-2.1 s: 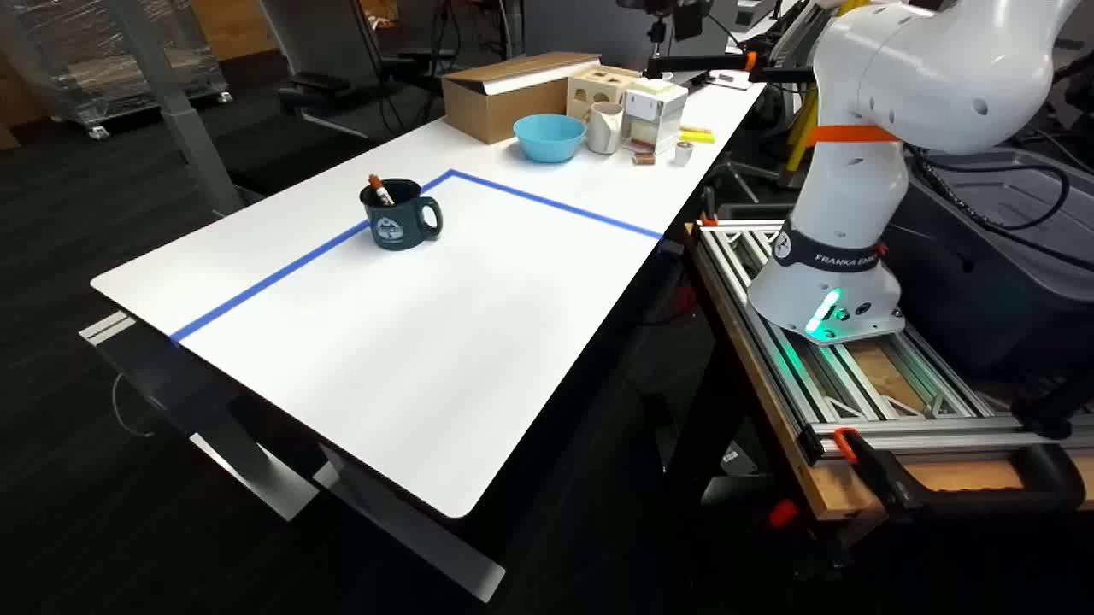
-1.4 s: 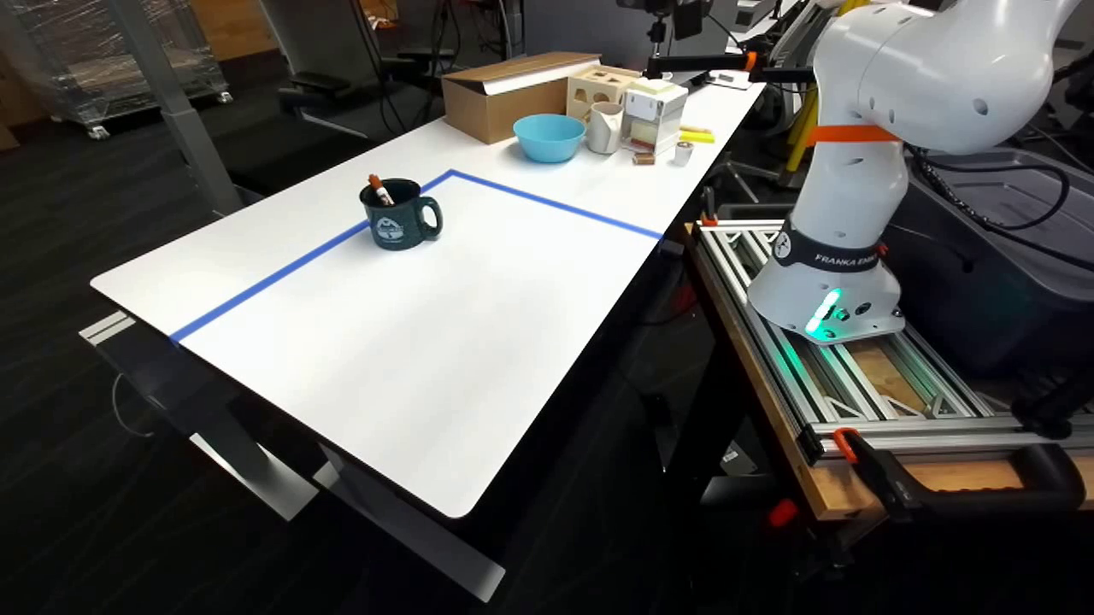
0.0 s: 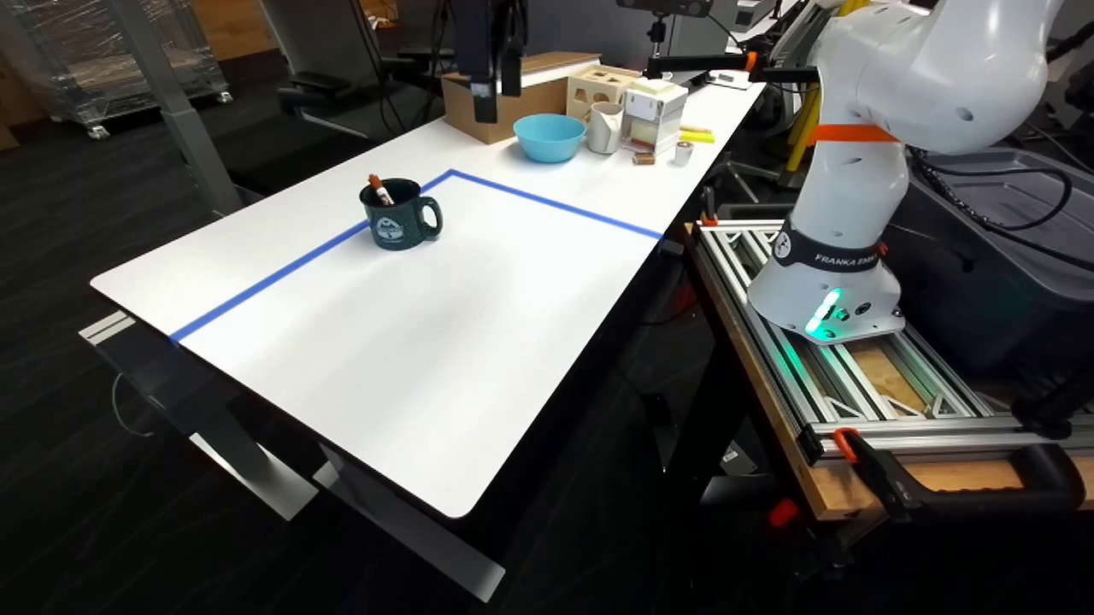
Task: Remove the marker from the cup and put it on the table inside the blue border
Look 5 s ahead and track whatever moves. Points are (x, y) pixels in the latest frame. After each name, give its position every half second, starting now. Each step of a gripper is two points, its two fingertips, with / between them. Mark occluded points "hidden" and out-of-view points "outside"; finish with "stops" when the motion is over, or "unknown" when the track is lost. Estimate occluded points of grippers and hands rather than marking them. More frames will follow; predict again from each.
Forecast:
gripper: (510, 96)/(489, 121) (468, 103)/(432, 122) (437, 115)/(387, 124) (424, 120)/(369, 126) (429, 126)/(382, 144) (413, 123)/(369, 144) (408, 132)/(363, 153) (402, 143)/(356, 166) (407, 146)/(362, 169) (407, 150)/(365, 173) (396, 157)/(359, 178)

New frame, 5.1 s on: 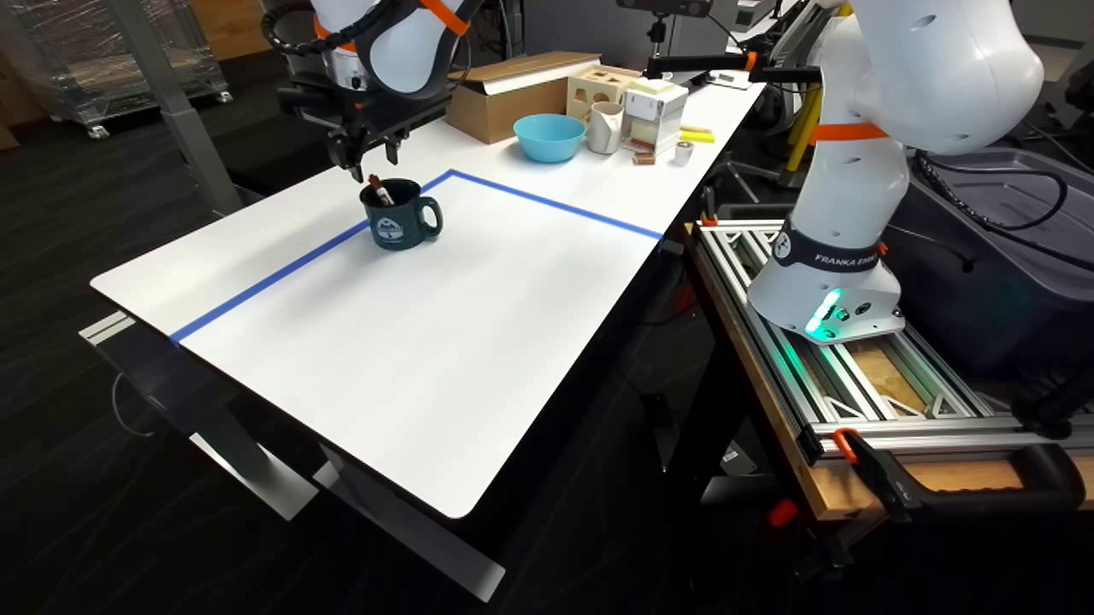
white marker with orange cap: (388, 202) (388, 202) (388, 202) (388, 202) (389, 201) (389, 200) (389, 199) (397, 194) (408, 174) (414, 156) (433, 155)
gripper: (391, 161)/(360, 178) (383, 173)/(361, 185) (385, 181)/(363, 192) (384, 182)/(362, 192) (387, 180)/(366, 189) (386, 181)/(368, 188) (383, 183)/(374, 186) (394, 179)/(385, 183) (406, 151)/(397, 154) (405, 127)/(396, 130) (431, 118)/(422, 120)

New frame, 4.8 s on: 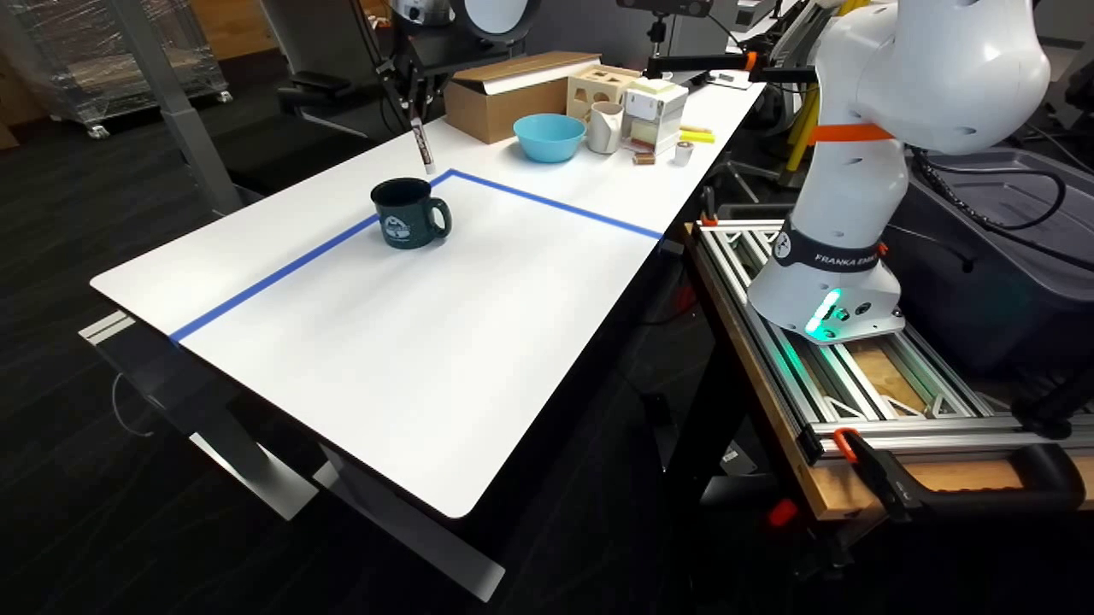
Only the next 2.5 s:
white marker with orange cap: (422, 143) (449, 172) (467, 198) (466, 214) (467, 221) (481, 218)
gripper: (418, 113)/(409, 116) (450, 141)/(441, 143) (467, 177)/(459, 179) (464, 193)/(455, 195) (467, 201)/(444, 207) (474, 184)/(433, 193)

